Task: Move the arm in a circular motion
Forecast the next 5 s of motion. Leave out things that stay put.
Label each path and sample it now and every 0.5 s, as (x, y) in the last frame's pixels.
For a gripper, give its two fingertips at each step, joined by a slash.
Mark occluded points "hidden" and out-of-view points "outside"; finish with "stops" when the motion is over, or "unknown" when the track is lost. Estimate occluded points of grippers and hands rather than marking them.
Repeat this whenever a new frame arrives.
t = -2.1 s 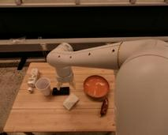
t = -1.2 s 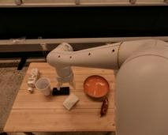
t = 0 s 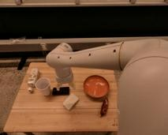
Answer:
robot's right gripper: (58, 90)/(75, 88) (58, 90)/(75, 88) (59, 91)/(76, 89) (60, 92)/(77, 90) (61, 92)/(78, 91) (62, 93)/(79, 91) (65, 93)/(82, 92) (65, 92)/(82, 91) (66, 92)/(83, 91) (68, 91)/(85, 91) (69, 91)/(86, 91)

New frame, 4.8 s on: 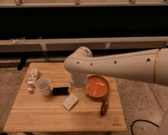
robot's right gripper: (70, 91)/(87, 91) (70, 90)/(87, 90) (73, 90)/(90, 90) (75, 88)/(91, 89) (75, 87)/(92, 88) (76, 86)/(92, 86) (76, 83)/(92, 84) (76, 81)/(92, 82) (76, 79)/(92, 80) (77, 77)/(92, 77) (76, 74)/(91, 74)

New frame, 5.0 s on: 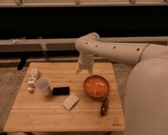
robot's right gripper: (76, 74)/(91, 74) (71, 71)/(85, 71) (70, 71)/(84, 70) (68, 71)/(83, 69) (67, 71)/(81, 69) (65, 71)/(80, 69) (61, 71)/(75, 68) (58, 71)/(72, 68) (53, 74)/(67, 69) (52, 76)/(66, 71) (51, 77)/(66, 72)

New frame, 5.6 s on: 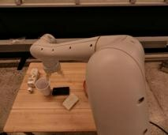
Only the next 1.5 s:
robot's right gripper: (48, 80)/(63, 75) (46, 83)/(61, 78) (45, 85)/(61, 80) (45, 86)/(62, 81)

